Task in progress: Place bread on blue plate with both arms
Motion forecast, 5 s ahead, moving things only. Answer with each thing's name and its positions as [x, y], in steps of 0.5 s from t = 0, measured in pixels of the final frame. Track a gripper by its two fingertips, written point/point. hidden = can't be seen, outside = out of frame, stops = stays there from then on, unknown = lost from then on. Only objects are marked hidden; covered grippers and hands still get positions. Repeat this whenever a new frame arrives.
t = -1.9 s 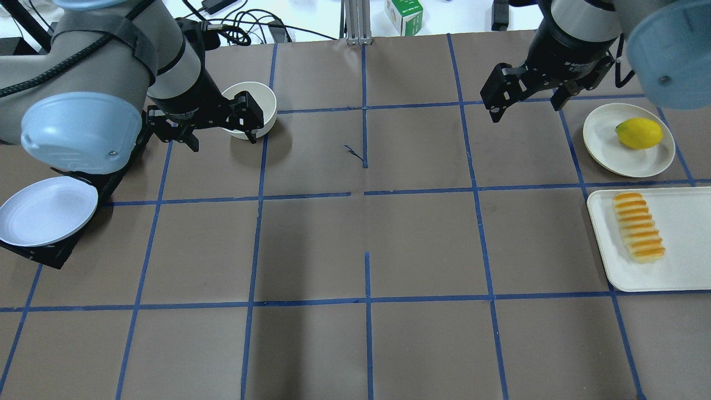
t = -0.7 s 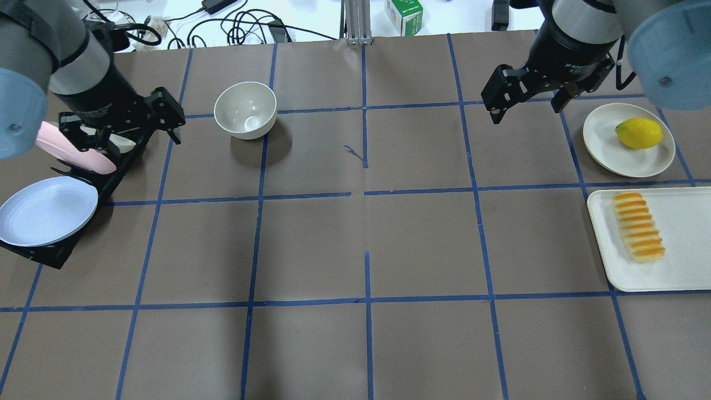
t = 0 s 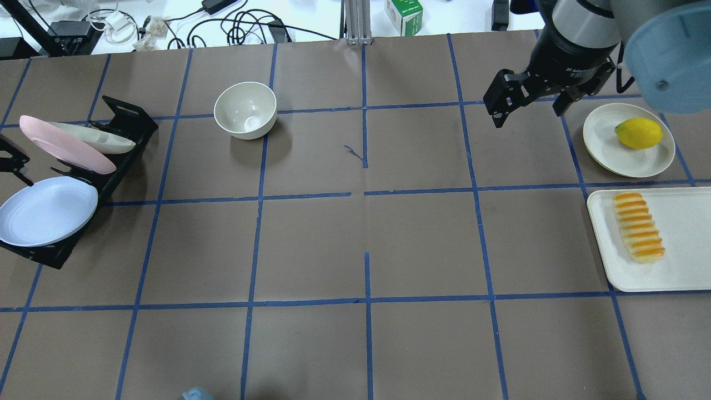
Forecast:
robot's left gripper: outside/[28, 178] outside outside/[3, 203] outside/[10, 207] outside/[2, 224] outside outside outside outside outside/[5, 230] outside/[4, 236]
robot's right gripper: [498, 122]/[554, 113] [556, 149]/[608, 145] [603, 178]/[650, 175] [615, 200]/[659, 197] [618, 214]/[660, 210] [618, 218]/[657, 214] [619, 220]/[654, 217] [619, 223]/[659, 219] [629, 228]/[654, 225] [640, 225]/[649, 224] [643, 224]/[648, 223]

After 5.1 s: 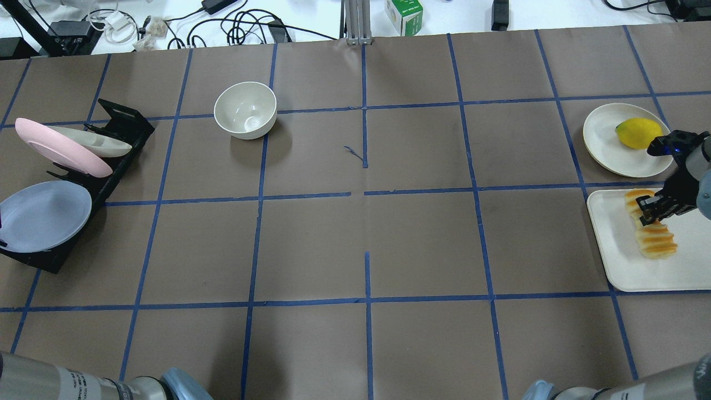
blue plate: [41, 217] [43, 221] [37, 222] [65, 209] [192, 163] [319, 162] [355, 184] [366, 191] stops
striped bread loaf: [651, 223] [665, 208] [678, 184] [680, 155] [648, 135] [604, 131] [560, 127] [508, 134] [425, 154] [373, 180] [355, 192]
robot's left gripper: outside/[2, 238] outside outside [13, 232]/[13, 232] [141, 170]/[141, 170] [273, 163]/[273, 163] [321, 187]/[321, 187] [320, 175]/[333, 173] [304, 139]/[339, 129] [255, 115]/[301, 105] [185, 123]/[244, 118]
robot's right gripper: [644, 223]/[649, 222] [658, 208]/[663, 208] [672, 183]/[677, 182] [672, 152]/[677, 152] [639, 131]/[645, 130] [600, 129]/[606, 128] [559, 127]/[564, 128] [510, 126]/[515, 127] [420, 145]/[425, 145] [371, 168]/[375, 169] [353, 183]/[362, 185]

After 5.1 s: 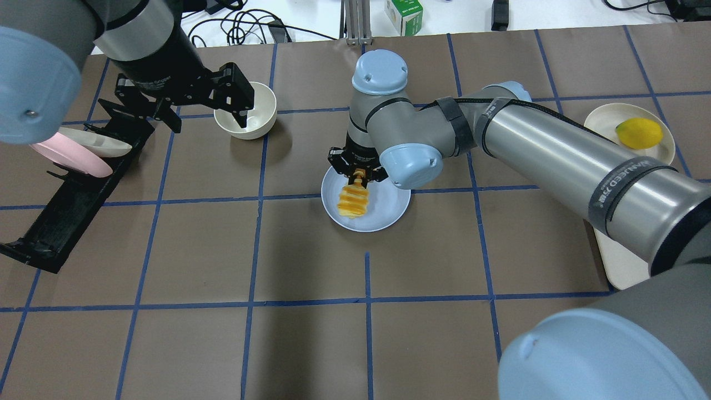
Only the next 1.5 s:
robot's right gripper: [352, 182]/[363, 185] [347, 161]/[386, 169] [426, 105]/[474, 107] [475, 85]/[536, 83]

